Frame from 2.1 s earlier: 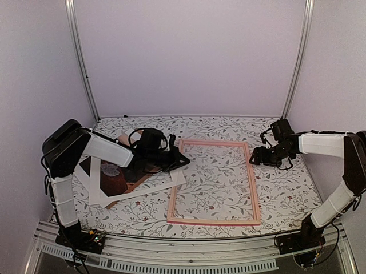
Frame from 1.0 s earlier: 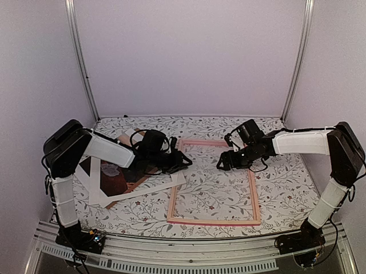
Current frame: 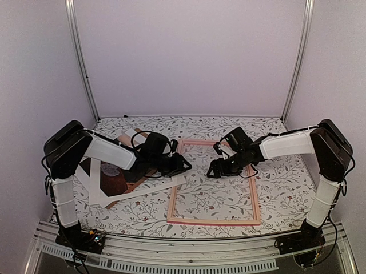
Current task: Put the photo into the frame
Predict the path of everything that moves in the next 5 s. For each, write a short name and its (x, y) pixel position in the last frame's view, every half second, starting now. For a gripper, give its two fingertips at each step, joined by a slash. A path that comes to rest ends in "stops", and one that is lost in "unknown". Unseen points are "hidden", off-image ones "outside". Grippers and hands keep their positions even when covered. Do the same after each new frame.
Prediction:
robot's left gripper: (186, 170)/(191, 167) (181, 169)/(188, 168) (179, 166)/(185, 164) (172, 164)/(178, 163) (164, 170)/(171, 169) (162, 172)/(169, 171) (162, 172)/(168, 170) (166, 171)/(170, 169) (168, 168)/(169, 167) (169, 167)/(169, 167) (162, 164)/(162, 164)

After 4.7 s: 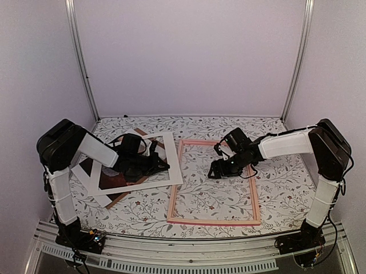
pink wooden picture frame: (214, 181) (214, 181) (214, 181) (214, 181) (214, 181) (216, 180) (224, 177) stops
white mat border: (133, 164) (129, 165) (125, 165) (121, 166) (121, 166) (121, 166) (121, 166) (121, 166) (120, 169) (116, 183) (119, 183)
robot's left gripper: (168, 167)/(168, 167) (159, 162)/(159, 162) (153, 163)/(154, 162) (146, 159)/(151, 156) (143, 169)/(152, 168) (141, 174)/(151, 175) (147, 174)/(159, 178) (153, 177)/(165, 183) (155, 179)/(165, 185) (162, 179)/(168, 182) (166, 174)/(171, 177)
robot's right gripper: (209, 177)/(223, 175) (209, 177)/(223, 175) (210, 177)/(225, 175) (233, 161)/(248, 161) (246, 171)/(261, 171) (250, 170)/(258, 171) (257, 163)/(265, 165) (256, 159)/(267, 162) (256, 160)/(268, 162) (256, 160)/(268, 163) (256, 157)/(268, 160)

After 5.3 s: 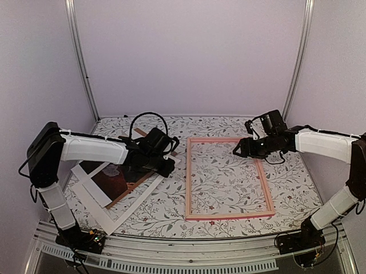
white mat border: (124, 180) (130, 177) (132, 177) (135, 177) (165, 174) (196, 174) (206, 174) (216, 174) (224, 174) stops
dark photo with white borders: (117, 166) (118, 165) (119, 164) (120, 163) (125, 158) stops
robot's left gripper: (168, 166)/(173, 169) (172, 157)/(177, 159) (178, 157)/(183, 159) (179, 159)/(186, 161) (171, 149)/(186, 156) (162, 143)/(177, 151) (162, 151)/(177, 159) (170, 169)/(183, 176) (176, 183)/(187, 186) (181, 187)/(186, 188) (185, 186)/(185, 186)
robot's right gripper: (233, 153)/(245, 154) (191, 147)/(202, 150) (182, 150)/(190, 153) (184, 152)/(184, 152) (210, 145)/(210, 145) (244, 145)/(244, 145) (255, 145)/(256, 145) (259, 145)/(259, 145) (257, 141)/(257, 140) stops

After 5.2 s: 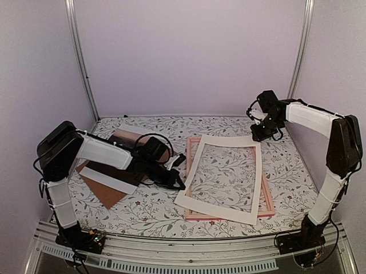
white mat border: (224, 174) (219, 172) (215, 170) (219, 170) (223, 170) stops
robot's left gripper: (184, 188)/(184, 188) (183, 189)/(183, 189) (179, 184)/(179, 184) (187, 184)/(187, 184) (194, 183)/(194, 183) (193, 186)/(193, 186) stops
robot's right gripper: (254, 139)/(258, 137) (254, 138)/(266, 135) (260, 133)/(275, 131) (257, 145)/(272, 144) (254, 161)/(268, 162) (252, 166)/(265, 167) (249, 168)/(261, 171) (247, 167)/(259, 171) (247, 162)/(259, 165) stops

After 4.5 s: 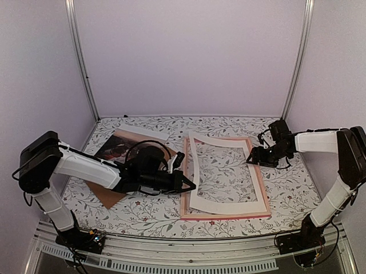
dark photo with white borders: (125, 158) (125, 158) (125, 158) (125, 158) (125, 158) (125, 158) (125, 158) (125, 158) (125, 158) (131, 161) (136, 166)
brown backing board: (125, 166) (125, 166) (125, 166) (125, 166) (125, 166) (125, 166) (125, 166) (125, 166) (125, 166) (130, 170) (140, 175)
robot's left gripper: (194, 187)/(194, 187) (193, 186)/(193, 186) (191, 187)/(191, 187) (191, 189)/(192, 189) (185, 188)/(192, 186) (163, 173)/(177, 173) (113, 142)/(131, 137) (91, 150)/(106, 141) (92, 151)/(105, 142) (97, 159)/(108, 152) (105, 177)/(113, 171)
robot's right gripper: (247, 162)/(260, 164) (248, 162)/(260, 164) (248, 162)/(260, 164) (248, 162)/(260, 164) (248, 162)/(260, 164) (245, 159)/(258, 160) (199, 161)/(213, 158) (153, 188)/(166, 182) (150, 196)/(162, 191) (152, 196)/(165, 191) (164, 188)/(178, 186)

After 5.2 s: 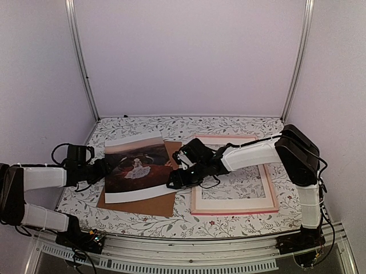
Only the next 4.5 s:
dark photo with white borders: (138, 167) (138, 167) (139, 167) (138, 166) (137, 165) (130, 152) (111, 140) (104, 135) (124, 136) (154, 149)
robot's left gripper: (104, 174)/(114, 167) (105, 174)/(116, 167) (107, 172)/(115, 167) (108, 170)/(113, 165) (111, 167)/(112, 166) (109, 151)/(109, 151) (90, 116)/(90, 116) (95, 113)/(95, 113) (119, 126)/(119, 126) (160, 140)/(160, 140)
robot's right gripper: (169, 186)/(182, 184) (169, 185)/(183, 183) (170, 186)/(181, 184) (169, 185)/(180, 184) (168, 185)/(180, 184) (170, 176)/(185, 172) (169, 159)/(185, 155) (181, 158)/(197, 154) (187, 148)/(202, 146) (188, 136)/(203, 139)

